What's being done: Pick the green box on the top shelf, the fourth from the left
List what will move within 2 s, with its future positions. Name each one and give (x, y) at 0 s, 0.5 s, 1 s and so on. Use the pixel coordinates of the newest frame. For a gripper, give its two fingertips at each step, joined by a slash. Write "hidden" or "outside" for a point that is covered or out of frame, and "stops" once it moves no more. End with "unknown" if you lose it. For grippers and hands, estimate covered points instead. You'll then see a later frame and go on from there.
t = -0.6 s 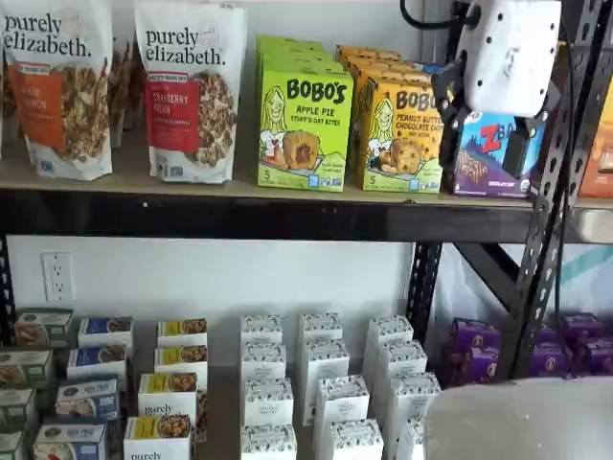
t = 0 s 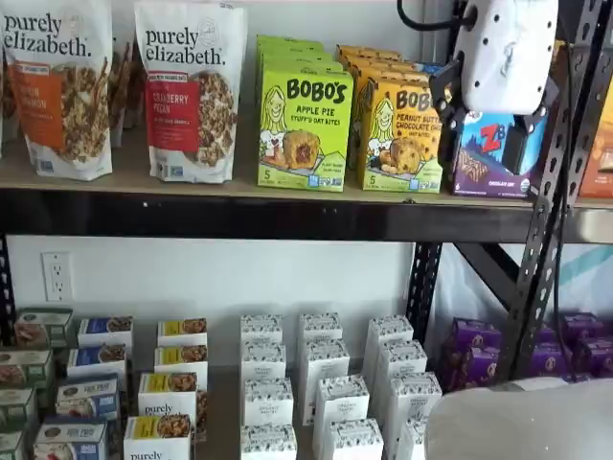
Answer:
robot gripper: (443, 165)/(512, 174) (426, 150)/(491, 157) (402, 128)/(466, 135) (378, 114)/(442, 122) (349, 101)/(414, 110)

